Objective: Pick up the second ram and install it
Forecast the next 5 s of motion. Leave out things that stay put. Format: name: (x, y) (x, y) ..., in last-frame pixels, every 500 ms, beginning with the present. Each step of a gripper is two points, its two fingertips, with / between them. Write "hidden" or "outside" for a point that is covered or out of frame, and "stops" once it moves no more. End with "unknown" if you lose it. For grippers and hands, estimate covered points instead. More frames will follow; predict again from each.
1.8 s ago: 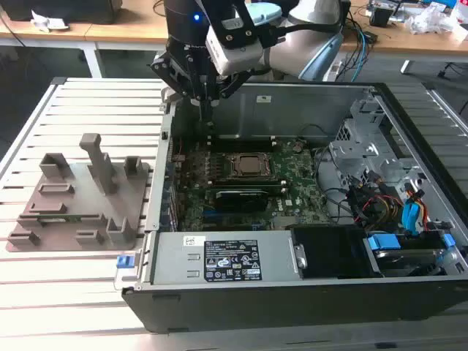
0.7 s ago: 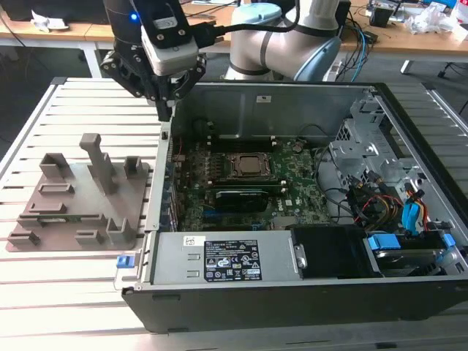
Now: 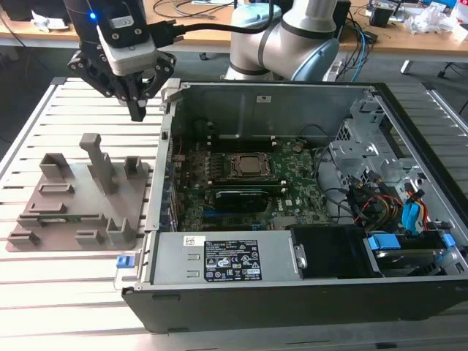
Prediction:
gripper: (137, 130)/(137, 130) (126, 130)/(125, 130) (113, 130)/(113, 130) (93, 131)/(93, 131) (73, 131)/(73, 131) (58, 132)/(58, 132) (43, 132)/(43, 132) (26, 133)/(26, 133) (14, 133)/(13, 133) outside outside

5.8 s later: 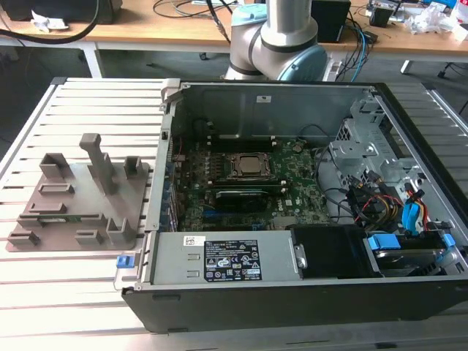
gripper: outside outside (14, 143)/(14, 143) (29, 146)/(29, 146) stops

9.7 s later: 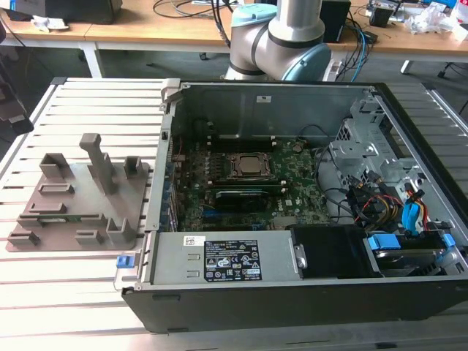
gripper: (27, 144)/(27, 144) (27, 144)/(27, 144) (27, 144)/(27, 144) (27, 144)/(27, 145) (28, 144)/(28, 145) (28, 144)/(28, 145) (28, 144)/(28, 145) (28, 144)/(28, 145) (29, 143)/(27, 146) (31, 138)/(25, 151) (33, 141)/(26, 154)

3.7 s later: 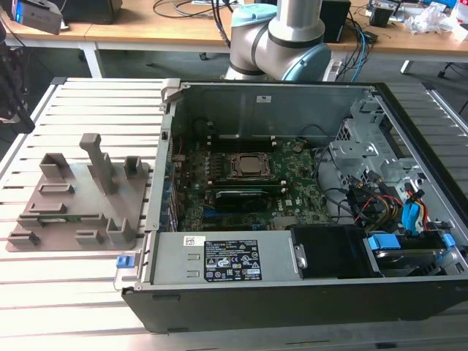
gripper: (28, 144)/(28, 145) (31, 140)/(26, 149) (32, 139)/(25, 152) (33, 142)/(26, 155) (35, 144)/(28, 158) (37, 148)/(30, 161) (39, 152)/(33, 165) (42, 155)/(35, 168) (45, 160)/(38, 173) (47, 164)/(41, 177) (50, 168)/(44, 180)

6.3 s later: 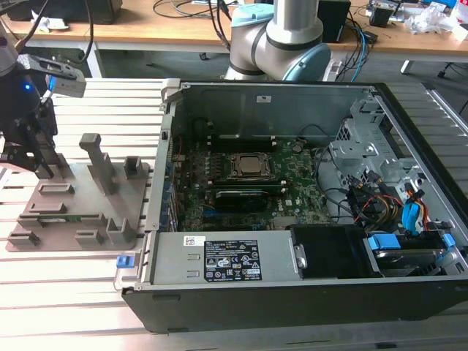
gripper: (54, 175)/(49, 188) (56, 178)/(51, 191) (58, 180)/(52, 193) (59, 182)/(53, 194) (60, 184)/(55, 196) (61, 186)/(56, 198) (63, 189)/(58, 201) (61, 201)/(56, 214) (62, 210)/(57, 223) (67, 215)/(62, 228) (71, 220)/(66, 233)

